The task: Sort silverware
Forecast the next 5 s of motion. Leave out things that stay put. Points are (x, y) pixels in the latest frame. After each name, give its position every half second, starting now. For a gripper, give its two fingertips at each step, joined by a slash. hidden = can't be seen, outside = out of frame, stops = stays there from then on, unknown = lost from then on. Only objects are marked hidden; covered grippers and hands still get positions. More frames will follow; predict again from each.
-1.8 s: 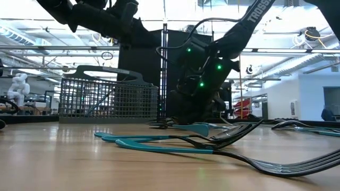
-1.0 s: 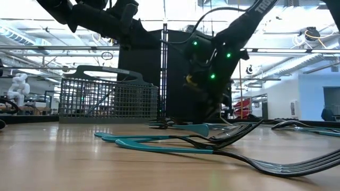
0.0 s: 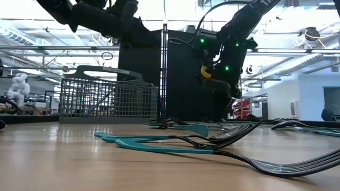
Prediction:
teal-handled knife: (217, 124) (200, 79) (181, 45) (173, 30) (174, 23) (174, 18) (175, 18) (175, 18) (176, 20) (150, 31) (114, 57)
robot's left gripper: (159, 43)/(161, 41) (144, 15)/(144, 8) (146, 22)/(146, 16) (151, 28)/(151, 22) (169, 26)/(168, 14) (168, 23)/(167, 7) (169, 14)/outside (175, 13)/outside (174, 10)/(174, 9) (158, 19)/(158, 18) (111, 53)/(112, 53)
robot's right gripper: (215, 121)/(216, 121) (201, 79)/(201, 79) (179, 37)/(179, 37) (172, 19)/(172, 20) (173, 14)/(173, 15) (173, 15)/(173, 16) (173, 15)/(173, 15) (173, 15)/(173, 15) (173, 15)/(173, 16) (189, 27)/(190, 30) (195, 58)/(196, 60)

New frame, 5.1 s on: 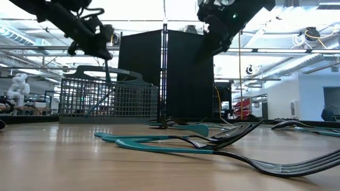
teal-handled knife: (106, 63) (105, 73) (106, 88) (106, 95) stops
robot's left gripper: (109, 59)/(110, 59) (110, 71)/(110, 71) (109, 83)/(114, 83) (110, 64)/(116, 61) (132, 40)/(133, 28) (129, 27)/(122, 9) (132, 34)/(127, 17) stops
robot's right gripper: (194, 62)/(195, 63) (191, 69)/(193, 70) (191, 69)/(193, 70) (192, 68)/(193, 68) (237, 67)/(236, 69) (319, 57)/(316, 63) outside/(337, 58) (326, 89)/(327, 90) (316, 110)/(320, 111) (321, 120)/(326, 120) (322, 127)/(328, 127)

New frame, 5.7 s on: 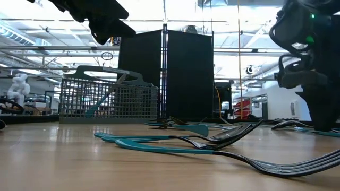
teal-handled knife: (322, 132) (320, 132) (317, 131) (320, 126) (323, 120) (325, 104) (305, 71) (250, 22) (222, 8) (211, 6) (205, 8)
teal-handled spoon: (305, 126) (299, 126) (293, 126) (283, 126) (271, 127) (262, 127) (256, 127) stops
robot's left gripper: (133, 33)/(127, 16) (133, 33)/(127, 16) (133, 33)/(127, 16) (133, 32)/(127, 16) (133, 32)/(127, 16) (133, 33)/(126, 17) (149, 8)/outside (183, 8)/outside outside (193, 2)/outside outside
robot's right gripper: (323, 132)/(327, 132) (325, 136)/(330, 136) (327, 136)/(327, 136) (308, 118)/(308, 118) (336, 116)/(336, 116) outside (325, 69)/(325, 69) (229, 4)/(229, 5) outside outside (199, 1)/(199, 2)

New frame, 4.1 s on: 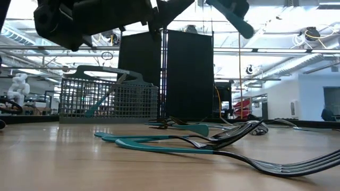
teal-handled knife: (216, 5) (210, 7) (205, 8) (204, 8) (199, 10) (144, 24) (114, 55) (110, 78) (109, 92) (107, 96) (107, 96)
robot's left gripper: outside (194, 2)/outside outside outside outside (145, 9)/(146, 9) (113, 49)/(114, 48) (114, 74)/(115, 75) (110, 78)/(117, 79) (115, 54)/(122, 51) (153, 53)/(156, 46)
robot's right gripper: outside outside (199, 1)/(199, 1) (199, 1)/(199, 1) (202, 6)/(202, 6) (210, 37)/(210, 37) (191, 38)/(191, 39) (194, 57)/(194, 57) (194, 56)/(194, 56) (197, 59)/(197, 59) (234, 68)/(234, 68)

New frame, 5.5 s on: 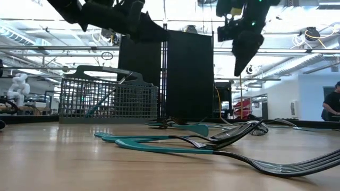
teal-handled fork: (248, 123) (248, 123) (248, 123) (248, 123) (248, 123) (248, 123) (248, 123) (236, 107) (210, 80) (189, 60) (181, 56)
robot's left gripper: (167, 39)/(169, 36) (153, 62)/(154, 62) (149, 50)/(150, 49) (135, 48)/(135, 47) (127, 26)/(126, 20) (129, 33)/(127, 28) (129, 34)/(127, 29) (129, 34)/(127, 30) (131, 38)/(129, 33) (144, 34)/(141, 27) (157, 44)/(157, 38)
robot's right gripper: (236, 77)/(236, 77) (234, 86)/(234, 86) (230, 87)/(231, 87) (242, 96)/(243, 96) (249, 115)/(250, 114) (244, 119)/(246, 119) (253, 132)/(253, 132) (236, 109)/(236, 109) (203, 75)/(203, 75) (181, 55)/(181, 55) (169, 47)/(169, 47)

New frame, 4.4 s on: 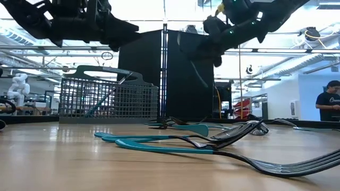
teal-handled fork: (190, 61) (182, 57) (174, 53) (173, 53) (174, 54) (154, 56) (137, 64) (133, 82) (133, 96) stops
robot's left gripper: (141, 35)/(139, 28) (154, 45)/(154, 38) (168, 42)/(169, 34) (169, 40)/(170, 34) (170, 38)/(170, 35) (155, 40)/(156, 38) (136, 47)/(138, 46) (136, 67)/(138, 67) (133, 72)/(139, 71) (135, 53)/(141, 50) (121, 55)/(122, 47)
robot's right gripper: (185, 58)/(185, 58) (169, 48)/(169, 48) (169, 47)/(169, 47) (169, 50)/(169, 50) (169, 50)/(169, 51) (178, 50)/(180, 52) (179, 49)/(181, 51) (179, 49)/(181, 51) (179, 49)/(181, 51) (180, 52)/(182, 54) (184, 61)/(186, 63)

